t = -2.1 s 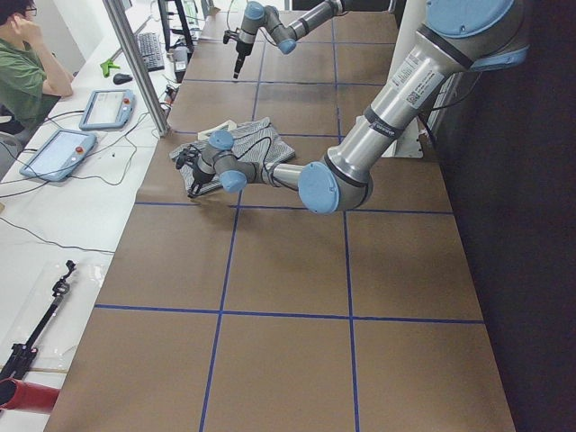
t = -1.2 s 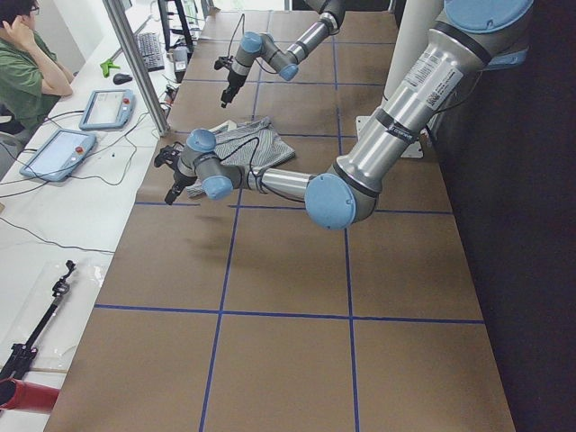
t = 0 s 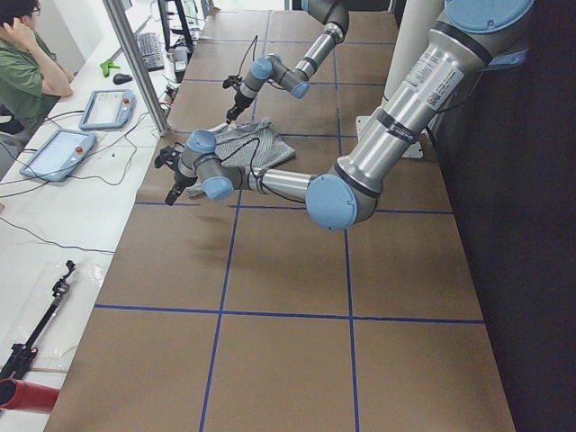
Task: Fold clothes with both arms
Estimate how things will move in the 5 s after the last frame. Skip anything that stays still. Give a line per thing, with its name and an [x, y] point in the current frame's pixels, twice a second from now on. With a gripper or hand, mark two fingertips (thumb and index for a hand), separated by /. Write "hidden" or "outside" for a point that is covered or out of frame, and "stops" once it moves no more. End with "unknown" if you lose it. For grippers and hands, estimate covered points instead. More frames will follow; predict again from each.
striped shirt: [236, 154] [236, 154] [236, 154] [241, 146] [245, 139] [250, 135] stops
hand on the left: [8, 27]/[16, 19] [10, 28]/[14, 20] [12, 29]/[13, 21] [18, 26]/[20, 18] [29, 27]/[31, 19] [63, 45]/[67, 40] [86, 57]/[92, 54] [89, 57]/[96, 55] stops
hand on the right: outside outside outside outside outside outside [46, 39]/[44, 41] [55, 21]/[49, 11] [58, 15]/[53, 6] [62, 9]/[56, 2] [68, 12]/[62, 4]
robot's left gripper: [170, 204]/[183, 188] [170, 204]/[183, 188] [170, 204]/[183, 188] [171, 202]/[183, 186] [171, 199]/[184, 183] [173, 197]/[186, 181] [175, 196]/[188, 180] stops
robot's right gripper: [228, 124]/[234, 120] [229, 126]/[234, 122] [230, 126]/[230, 125] [236, 117]/[237, 117] [258, 107]/[258, 107] [268, 106]/[269, 106] [265, 105]/[270, 100] [273, 104]/[276, 94] [289, 115]/[286, 101] [295, 117]/[292, 109] [299, 119]/[296, 114]

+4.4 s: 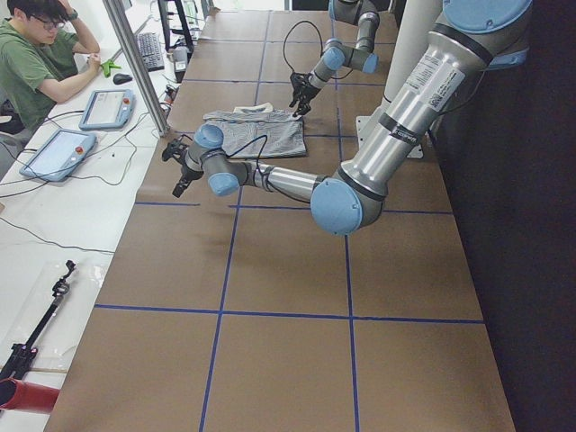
hand on the right: [61, 9]/[56, 2] [67, 12]/[61, 4] [73, 14]/[67, 7] [75, 15]/[69, 7] [72, 12]/[65, 3] [67, 13]/[59, 6] [61, 14]/[53, 9] [66, 27]/[61, 25] [74, 43]/[73, 43] [82, 58]/[84, 62] [84, 61]/[86, 66]
robot's right gripper: [294, 117]/[291, 108] [298, 119]/[296, 113] [301, 120]/[298, 115] [298, 118]/[297, 115] [294, 109]/[294, 108] [297, 103]/[297, 102] [299, 103]/[298, 102] [296, 102]/[296, 98] [279, 102]/[278, 91] [270, 108]/[269, 99] [266, 116]/[265, 109]

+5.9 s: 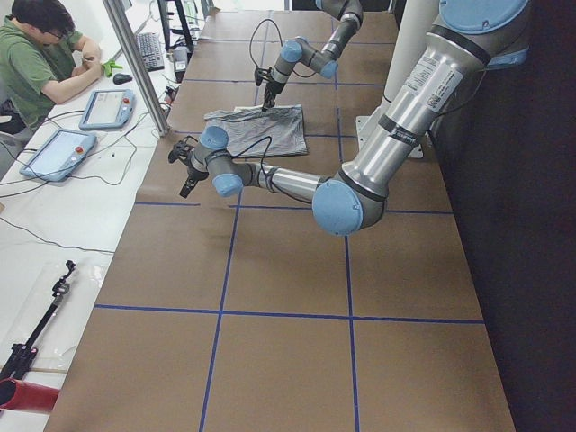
hand on the right: [84, 61]/[86, 66] [84, 61]/[87, 66] [84, 61]/[87, 66] [84, 61]/[87, 66] [84, 60]/[86, 65] [83, 60]/[85, 65] [63, 41]/[61, 40] [49, 26]/[44, 20] [52, 24]/[47, 17] stops
robot's left gripper: [184, 196]/[196, 179] [185, 196]/[197, 180] [185, 197]/[197, 180] [186, 192]/[198, 176] [185, 184]/[197, 168] [185, 182]/[198, 165] [185, 180]/[198, 164] stops
robot's right gripper: [264, 111]/[264, 111] [267, 104]/[267, 103] [269, 104]/[268, 101] [256, 104]/[256, 93] [247, 110]/[246, 97] [251, 111]/[249, 98] [250, 108]/[248, 94] [246, 96]/[244, 83] [234, 99]/[233, 86] [232, 108]/[232, 95] [235, 112]/[235, 99]

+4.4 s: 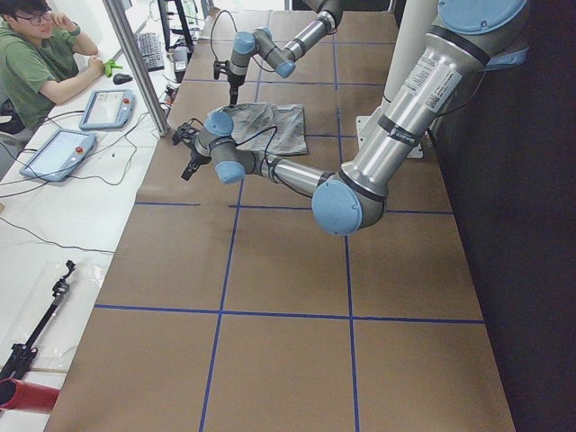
hand on the right: [54, 23]/[49, 15] [52, 23]/[48, 16] [50, 27]/[46, 20] [48, 33]/[45, 24] [48, 36]/[45, 26] [48, 38]/[47, 27] stops
robot's left gripper: [186, 178]/[199, 162] [187, 177]/[199, 161] [187, 177]/[200, 160] [189, 177]/[202, 160] [191, 176]/[203, 160] [193, 178]/[206, 161] [194, 177]/[206, 161] [194, 177]/[206, 160] [195, 176]/[207, 159] [205, 165]/[215, 147] [245, 148]/[251, 129]
robot's right gripper: [232, 108]/[232, 94] [235, 112]/[235, 98] [236, 111]/[235, 97] [233, 101]/[232, 87] [228, 97]/[228, 83] [225, 109]/[225, 95] [222, 114]/[223, 100] [221, 113]/[222, 98] [216, 100]/[216, 85] [217, 95]/[218, 81] [238, 94]/[239, 83]

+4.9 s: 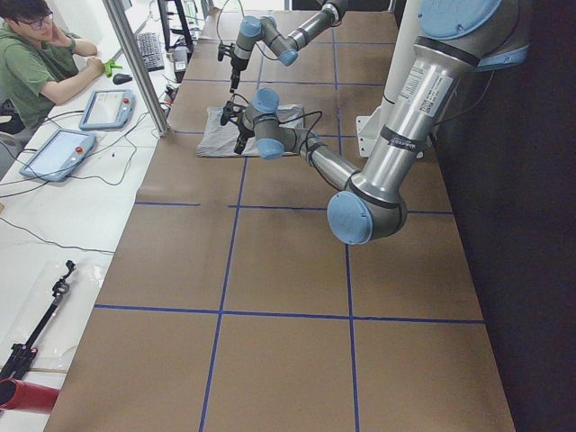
robot's left gripper: [235, 151]/[242, 132] [271, 146]/[273, 126] [297, 149]/[295, 132] [302, 152]/[300, 141] [303, 154]/[301, 144] [305, 154]/[302, 144] [306, 154]/[304, 144] [305, 153]/[304, 146] [305, 148]/[305, 148] stops
robot's right gripper: [232, 93]/[232, 82] [265, 93]/[268, 85] [287, 91]/[291, 87] [290, 89]/[294, 87] [290, 90]/[294, 87] [290, 90]/[294, 87] [290, 90]/[294, 87] [290, 90]/[294, 87] [290, 91]/[294, 88] [288, 99]/[297, 95] [287, 109]/[296, 104]

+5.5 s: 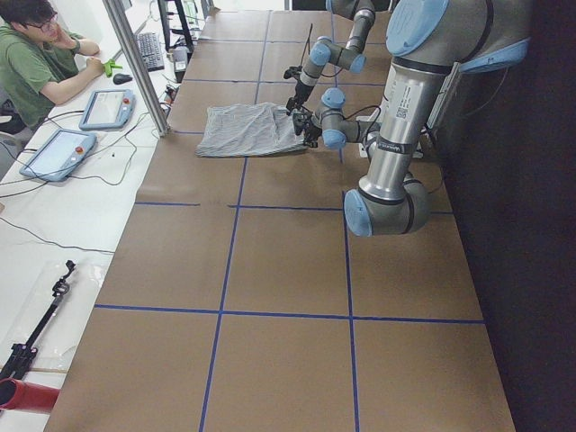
striped shirt: [253, 131] [253, 131] [253, 131] [253, 131] [253, 131] [253, 130] [253, 130] [254, 130] [254, 130] [268, 130] [278, 130]
robot's left gripper: [305, 144]/[305, 144] [305, 144]/[305, 144] [305, 145]/[305, 144] [305, 145]/[305, 145] [305, 145]/[305, 144] [305, 144]/[305, 144] [305, 144]/[305, 144] [305, 144]/[305, 144] [305, 142]/[305, 141] [312, 124]/[312, 124] [328, 104]/[328, 103]
robot's right gripper: [289, 116]/[297, 110] [289, 118]/[298, 112] [290, 118]/[299, 111] [290, 118]/[299, 110] [290, 119]/[299, 111] [289, 120]/[298, 113] [290, 120]/[297, 114] [293, 118]/[294, 117] [293, 117]/[293, 116] [296, 110]/[296, 109] [321, 91]/[322, 91]

